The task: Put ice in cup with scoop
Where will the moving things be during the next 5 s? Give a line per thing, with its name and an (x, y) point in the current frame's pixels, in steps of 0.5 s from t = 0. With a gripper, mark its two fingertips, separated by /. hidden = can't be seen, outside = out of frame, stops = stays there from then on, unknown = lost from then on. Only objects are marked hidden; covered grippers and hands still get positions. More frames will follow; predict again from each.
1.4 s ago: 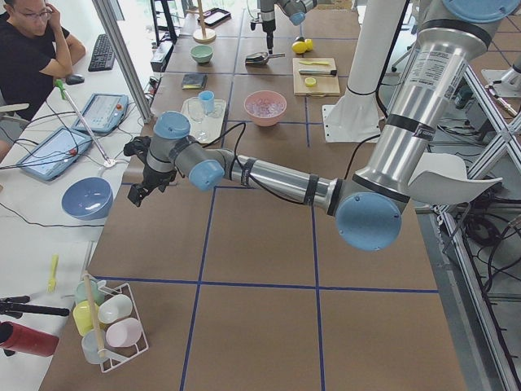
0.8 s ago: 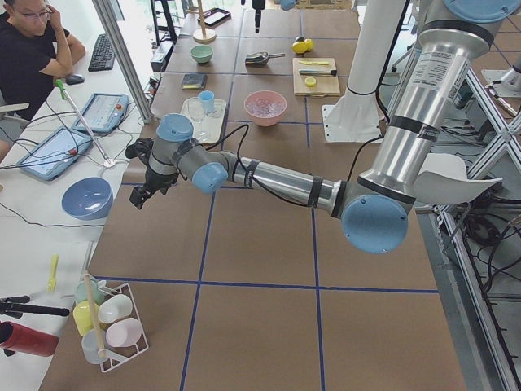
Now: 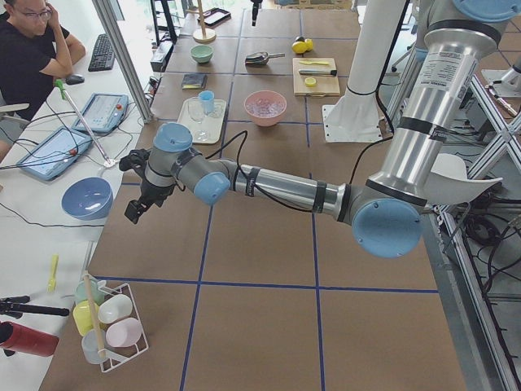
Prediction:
robot's left gripper: (134, 224)/(157, 208) (161, 257)/(181, 234) (201, 282)/(216, 255) (213, 286)/(225, 258) (213, 285)/(225, 257) (213, 285)/(226, 257) (212, 284)/(225, 256) (212, 281)/(221, 252) stops
robot's right gripper: (256, 25)/(257, 19) (254, 18)/(255, 12) (257, 15)/(257, 9) (258, 14)/(258, 9) (258, 11)/(258, 6) (258, 3)/outside stops

